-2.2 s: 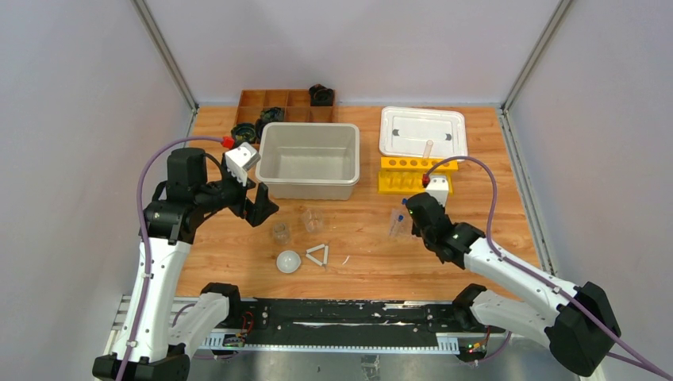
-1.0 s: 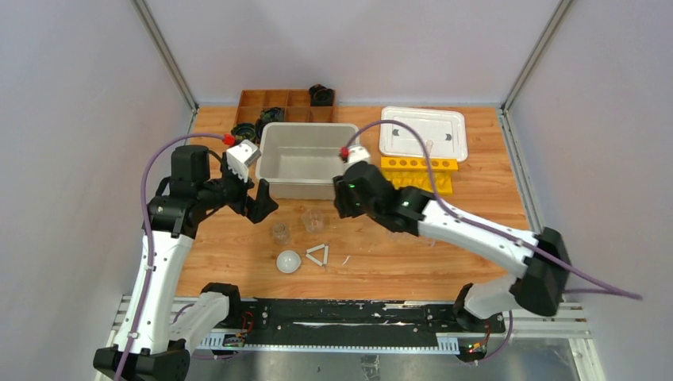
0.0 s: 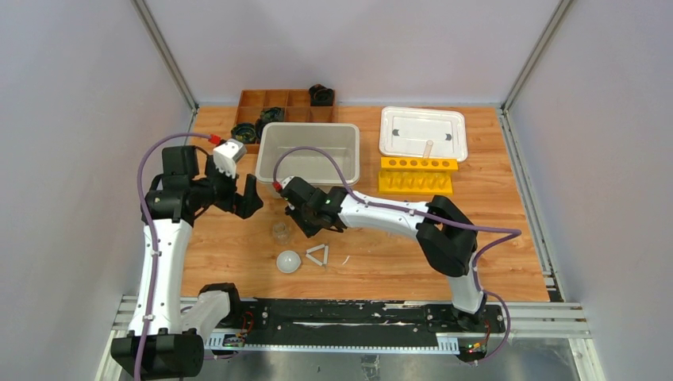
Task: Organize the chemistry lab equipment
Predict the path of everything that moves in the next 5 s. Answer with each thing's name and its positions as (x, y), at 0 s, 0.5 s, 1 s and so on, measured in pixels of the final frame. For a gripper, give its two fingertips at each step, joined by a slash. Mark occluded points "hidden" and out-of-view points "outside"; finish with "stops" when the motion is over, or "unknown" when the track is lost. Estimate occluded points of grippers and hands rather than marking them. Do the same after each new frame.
beige plastic bin: (308, 160) (308, 160) (308, 160) (308, 160) (308, 160) (308, 160) (308, 160) (308, 160) (318, 163) stops
robot's right gripper: (305, 231)/(307, 229) (305, 229)/(310, 224) (299, 223)/(309, 212) (308, 225)/(308, 225) (295, 186)/(295, 186) (310, 160)/(310, 159) (327, 163)/(327, 163) (333, 166)/(333, 166) (347, 177)/(348, 177) (346, 169)/(346, 169) (340, 165)/(348, 159)

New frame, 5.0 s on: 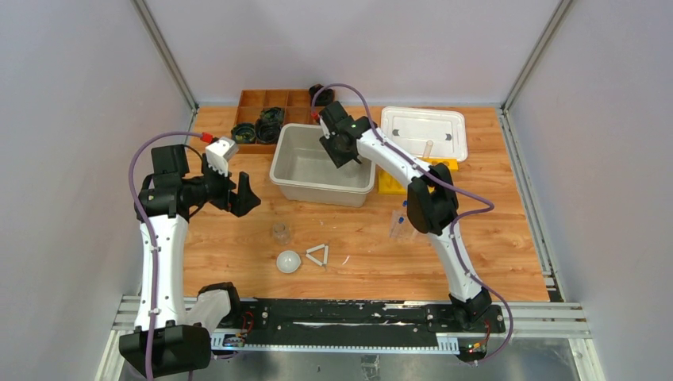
robot's left gripper: (236, 186)/(260, 199) (235, 184)/(259, 197) (225, 176)/(252, 186) (217, 176)/(246, 185) (214, 178)/(243, 187) (214, 180)/(242, 188) (209, 182)/(238, 189) (209, 185)/(238, 192) (209, 185)/(238, 192) (214, 188)/(242, 196) (222, 190)/(247, 198)
robot's right gripper: (340, 165)/(348, 160) (336, 150)/(349, 143) (276, 213)/(289, 195) (274, 237)/(283, 223) (275, 237)/(280, 228) (272, 233)/(275, 228) (275, 234)/(277, 231) (281, 229)/(282, 226) (280, 199)/(281, 197) (297, 142)/(299, 140) (306, 165)/(307, 163)

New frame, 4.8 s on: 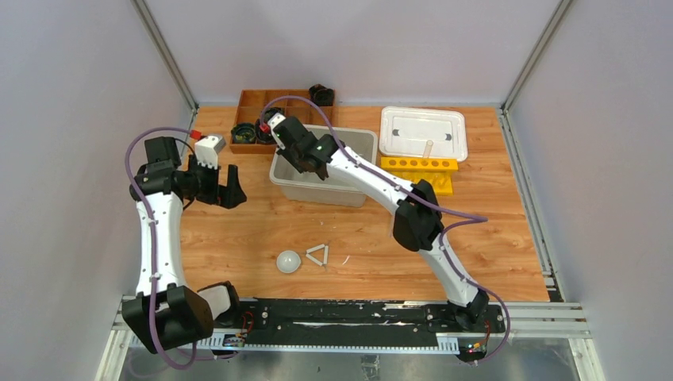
small clear glass flask: hidden hidden hidden (302, 163) (302, 165) hidden (294, 179) stops
robot's right gripper: (302, 160)/(304, 158) (306, 155)/(308, 153) (298, 159)/(304, 154) (288, 147)/(303, 135) (296, 152)/(303, 148) (302, 183)/(307, 181) (303, 204)/(308, 201) (306, 181)/(316, 175) (299, 259)/(310, 246) (292, 262)/(301, 250) (289, 265)/(292, 260)

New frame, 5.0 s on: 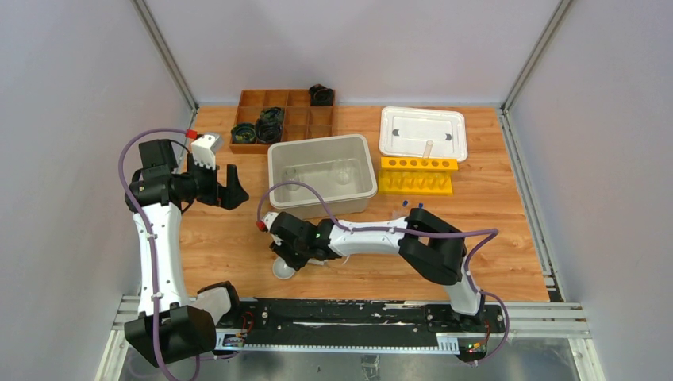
white round dish: (284, 267) (283, 270) (297, 173) (303, 162) hidden hidden hidden hidden hidden hidden hidden
robot's right gripper: (289, 265)/(292, 260) (287, 262)/(287, 262) (298, 165)/(298, 165) (316, 175)/(316, 175) (313, 192)/(313, 192) (304, 199)/(307, 197) (301, 183)/(317, 174) (318, 256)/(331, 243) (321, 260)/(329, 252) (320, 259)/(325, 253) (315, 250)/(322, 244)

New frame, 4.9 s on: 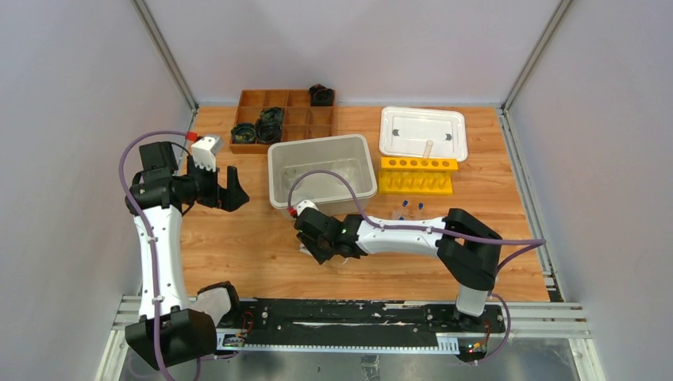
white clay triangle: (312, 248) (314, 248) (314, 248) hidden hidden hidden (327, 266) (330, 268) (324, 238) (326, 185) (330, 178)
robot's right gripper: (316, 253)/(324, 246) (314, 245)/(320, 241) (322, 247)/(330, 241) (321, 255)/(329, 249) (322, 257)/(331, 250) (329, 264)/(339, 256) (329, 266)/(334, 262) (336, 268)/(345, 260) (341, 261)/(341, 261) (337, 150)/(337, 150) (339, 179)/(339, 179)

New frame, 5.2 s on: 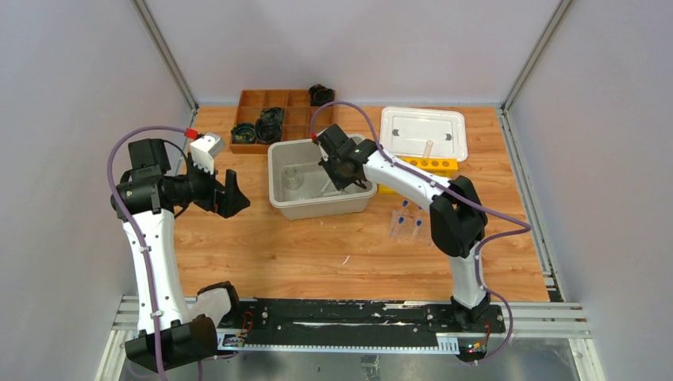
robot's right gripper: (340, 184)/(340, 184) (341, 182)/(347, 178) (354, 138)/(374, 130) (446, 111)/(466, 118) (462, 146)/(473, 152) (460, 161)/(469, 166) (455, 163)/(461, 167) (454, 150)/(462, 156) (454, 157)/(461, 162) (454, 161)/(457, 165) (451, 157)/(451, 157)

